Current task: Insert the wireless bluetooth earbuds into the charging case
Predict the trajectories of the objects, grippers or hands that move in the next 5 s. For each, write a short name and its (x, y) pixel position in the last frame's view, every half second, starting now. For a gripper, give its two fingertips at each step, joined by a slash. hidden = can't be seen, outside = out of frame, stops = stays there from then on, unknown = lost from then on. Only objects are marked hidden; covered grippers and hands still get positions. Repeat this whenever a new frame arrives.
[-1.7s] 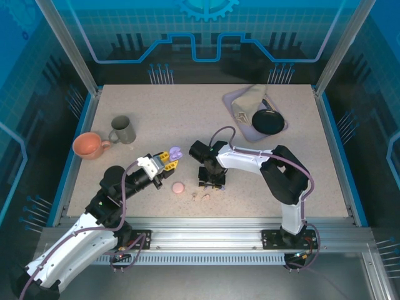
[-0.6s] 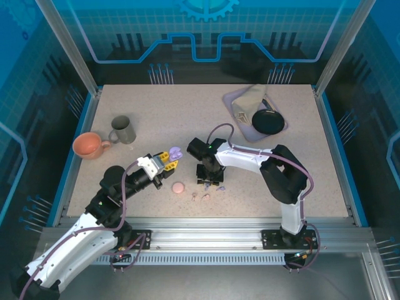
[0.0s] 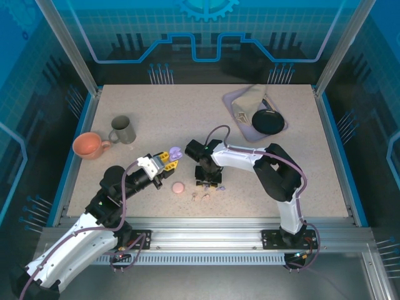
purple charging case: (175, 154) (175, 154) (175, 154) (174, 154) (174, 154) (175, 154) (181, 154) (192, 152) (198, 152) stops
purple earbud: (206, 187) (206, 187) (206, 187) (206, 187) (208, 189) (210, 187) hidden hidden (205, 149) (200, 151) (198, 152)
robot's left gripper: (174, 156)/(177, 160) (174, 156)/(177, 160) (173, 156)/(176, 160) (173, 156)/(176, 160) (173, 156)/(176, 160) (173, 157)/(176, 161) (177, 155)/(180, 159) (190, 157)/(193, 160) (198, 155)/(200, 159) stops
robot's right gripper: (202, 185)/(210, 186) (201, 185)/(208, 185) (202, 186)/(208, 186) (202, 186)/(207, 186) (205, 187)/(208, 187) (207, 185)/(211, 185) (211, 173)/(215, 172) (215, 149)/(218, 148) (205, 146)/(208, 145) (201, 149)/(204, 148) (200, 152)/(202, 151)

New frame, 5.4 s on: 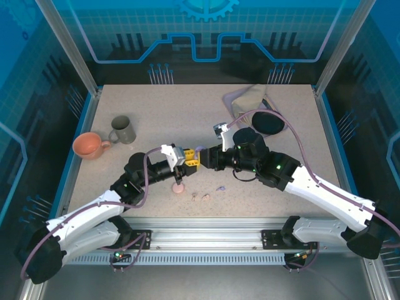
purple charging case: (199, 152) (199, 152) (191, 152) (186, 155) stops
purple earbud: (197, 154) (197, 154) (190, 155) (185, 158) stops
robot's left gripper: (200, 155)/(202, 159) (200, 155)/(202, 159) (188, 155)/(191, 159) (185, 157)/(188, 161) stops
robot's right gripper: (199, 154)/(204, 152) (201, 155)/(213, 150) (218, 157)/(235, 157) (217, 181)/(234, 186) (213, 185)/(230, 191) (209, 186)/(225, 192) (208, 184)/(224, 190) (210, 185)/(225, 191) (209, 185)/(223, 189) (209, 184)/(224, 187) (211, 184)/(223, 185)

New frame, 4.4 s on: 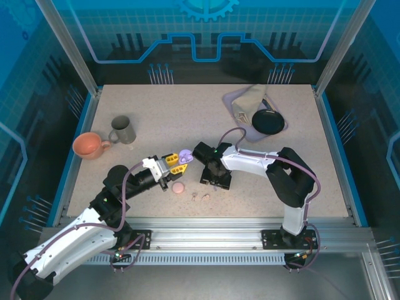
robot's right gripper: (208, 183)/(222, 187) (210, 184)/(223, 186) (213, 183)/(224, 184) (217, 184)/(226, 185) (218, 182)/(227, 183) (219, 184)/(227, 185) (220, 186)/(228, 187) (223, 187)/(231, 188) (218, 180)/(227, 182) (215, 185)/(222, 187) (215, 187)/(222, 189)

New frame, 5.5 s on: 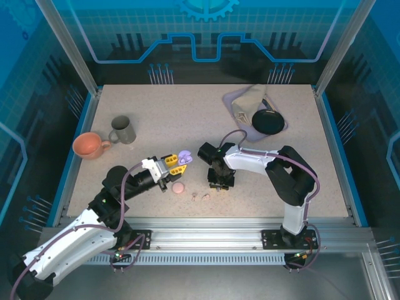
purple charging case: (184, 157) (184, 158) (184, 158) (184, 158) (184, 158) (184, 158) (186, 158) (190, 158) (196, 155) (206, 150) (208, 149)
purple earbud: (183, 161) (183, 161) (183, 161) (183, 161) (183, 161) (183, 161) (185, 161) (189, 160) (195, 157) (204, 152) (207, 151)
purple earbud: (219, 188) (219, 188) (219, 187) (219, 187) (218, 188) (218, 188) (218, 188) hidden hidden (220, 148) (214, 148)
robot's left gripper: (183, 160)/(186, 164) (183, 160)/(186, 164) (183, 160)/(185, 165) (183, 160)/(185, 165) (183, 160)/(185, 165) (183, 160)/(185, 165) (185, 161)/(187, 165) (188, 163)/(190, 167) (195, 159)/(197, 163) (206, 153)/(208, 157) (208, 152)/(210, 156)
robot's right gripper: (217, 188)/(222, 188) (217, 184)/(223, 185) (217, 185)/(223, 185) (217, 185)/(222, 186) (216, 186)/(222, 187) (217, 187)/(221, 187) (217, 187)/(220, 187) (220, 176)/(223, 176) (230, 149)/(233, 149) (222, 144)/(224, 143) (214, 146)/(216, 145)

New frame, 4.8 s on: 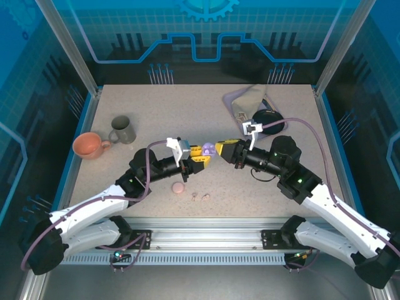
purple charging case: (209, 149) (208, 149) (208, 149) (209, 150) (209, 150) (209, 149) (209, 150) (209, 150) (210, 153) (210, 157) (211, 161)
robot's left gripper: (208, 153)/(210, 157) (208, 152)/(210, 156) (209, 152)/(210, 156) (209, 153)/(211, 157) (209, 153)/(211, 157) (209, 153)/(211, 157) (208, 153)/(210, 158) (209, 154)/(210, 158) (209, 154)/(211, 159) (209, 155)/(211, 160) (210, 160)/(211, 165)
robot's right gripper: (217, 145)/(219, 144) (214, 146)/(216, 145) (214, 146)/(216, 145) (214, 147)/(216, 146) (214, 150)/(216, 149) (218, 150)/(228, 145) (215, 154)/(224, 145) (210, 158)/(213, 148) (213, 158)/(216, 147) (220, 159)/(229, 143) (229, 177)/(232, 152)

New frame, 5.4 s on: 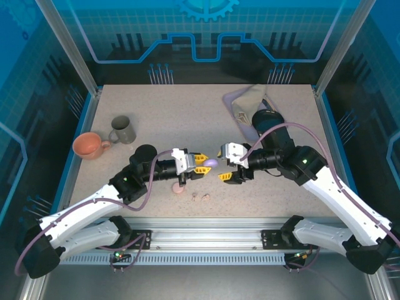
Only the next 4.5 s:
purple charging case: (210, 163) (211, 163) (211, 166) (211, 169) (211, 171) (213, 173) (215, 174) stops
robot's left gripper: (210, 162)/(210, 167) (210, 163)/(210, 168) (210, 162)/(211, 169) (200, 154)/(205, 170) (178, 149)/(189, 167) (178, 151)/(189, 168) (169, 147)/(187, 165) (138, 155)/(160, 152) (130, 164)/(144, 150) (127, 162)/(136, 147)
robot's right gripper: (220, 175)/(219, 157) (214, 170)/(214, 159) (214, 168)/(214, 160) (221, 163)/(223, 156) (212, 173)/(215, 170) (215, 176)/(218, 175) (218, 168)/(226, 163) (205, 174)/(216, 156) (184, 191)/(191, 170) (178, 195)/(183, 174)

